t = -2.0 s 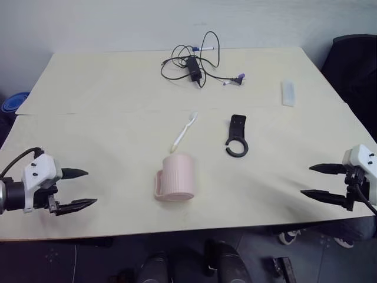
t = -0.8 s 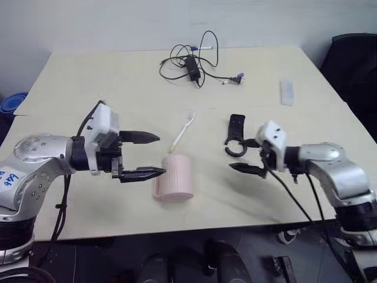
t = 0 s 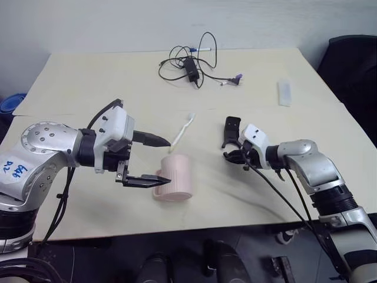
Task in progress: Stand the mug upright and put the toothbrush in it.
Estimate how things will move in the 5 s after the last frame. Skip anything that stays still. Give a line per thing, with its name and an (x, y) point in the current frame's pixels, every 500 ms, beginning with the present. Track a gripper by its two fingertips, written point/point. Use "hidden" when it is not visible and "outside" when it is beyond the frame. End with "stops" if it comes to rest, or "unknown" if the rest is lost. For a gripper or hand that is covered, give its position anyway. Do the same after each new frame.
pink mug: (174, 178) (179, 177) (177, 177) (177, 177) (189, 177) (193, 178) (190, 178) (181, 176) (135, 132) (138, 134) (135, 143)
white toothbrush: (183, 133) (187, 132) (186, 132) (186, 132) (189, 132) (191, 132) (191, 132) (189, 132) (193, 133) (189, 132) (184, 132)
black bracket with ring: (233, 137) (310, 123) (316, 149) (318, 151) (324, 153) (327, 154) (328, 154) (325, 153) (332, 157) (327, 154) (321, 150)
left gripper: (171, 145)/(172, 180) (180, 139)/(180, 174) (188, 137)/(186, 171) (150, 151)/(161, 175) (166, 169)/(174, 173) (174, 174)/(178, 177) (176, 176)/(177, 180) (168, 172)/(168, 175) (113, 127)/(116, 130) (106, 139)/(114, 150) (94, 160)/(106, 184)
right gripper: (226, 153)/(224, 157) (294, 146)/(293, 150) (300, 156)/(294, 162) (265, 149)/(262, 178) (239, 154)/(239, 186) (242, 154)/(238, 185) (243, 151)/(237, 182) (243, 148)/(237, 179) (244, 143)/(239, 170) (230, 133)/(220, 154) (214, 125)/(199, 137)

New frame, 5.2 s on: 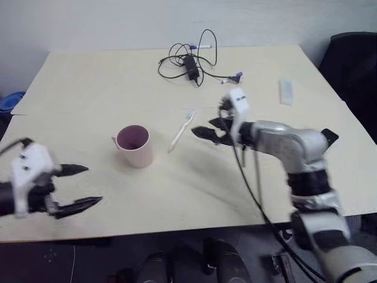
pink mug: (134, 146) (127, 149) (117, 152) (116, 152) stops
white toothbrush: (182, 131) (175, 133) (165, 134) (163, 134) (162, 134) (160, 131) (157, 128) (147, 108) (120, 76) (89, 79) (87, 108)
black bracket with ring: (318, 149) (311, 145) (301, 140) (299, 139) stops
left gripper: (89, 169)/(103, 198) (89, 139)/(103, 171) (100, 132)/(113, 165) (103, 131)/(117, 163) (105, 131)/(118, 162) (105, 131)/(118, 162) (105, 129)/(118, 160) (93, 125)/(110, 152) (66, 126)/(91, 147) (55, 133)/(82, 154) (60, 132)/(87, 154)
right gripper: (208, 121)/(191, 130) (177, 126)/(168, 129) (166, 126)/(159, 132) (165, 126)/(158, 131) (166, 126)/(159, 130) (165, 127)/(158, 130) (162, 127)/(157, 130) (151, 110)/(148, 113) (123, 81)/(121, 84) (96, 85)/(93, 88) (89, 100)/(79, 108)

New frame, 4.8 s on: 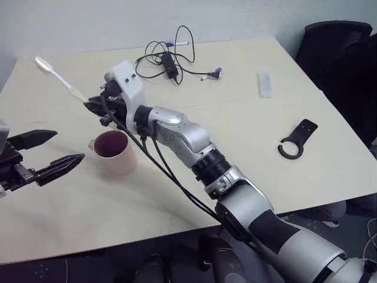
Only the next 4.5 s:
white toothbrush: (78, 94) (101, 127) (112, 124) (111, 124) (109, 123) (108, 123) (109, 127) (110, 130) (107, 131) (102, 133)
black bracket with ring: (298, 139) (298, 139) (305, 143) (303, 141) (302, 141) (299, 141) (299, 141) (300, 142) (304, 144) (299, 142)
left gripper: (58, 133)/(85, 154) (64, 131)/(90, 154) (62, 130)/(88, 152) (65, 124)/(88, 147) (64, 134)/(85, 159) (61, 132)/(84, 157) (62, 131)/(85, 156) (64, 131)/(86, 155) (66, 138)/(86, 163) (48, 152)/(66, 179)
right gripper: (87, 99)/(83, 103) (92, 102)/(72, 116) (145, 95)/(133, 113) (144, 111)/(140, 120) (110, 136)/(107, 141) (112, 138)/(110, 144) (110, 136)/(112, 151) (112, 131)/(116, 148) (141, 114)/(142, 125) (201, 108)/(201, 133)

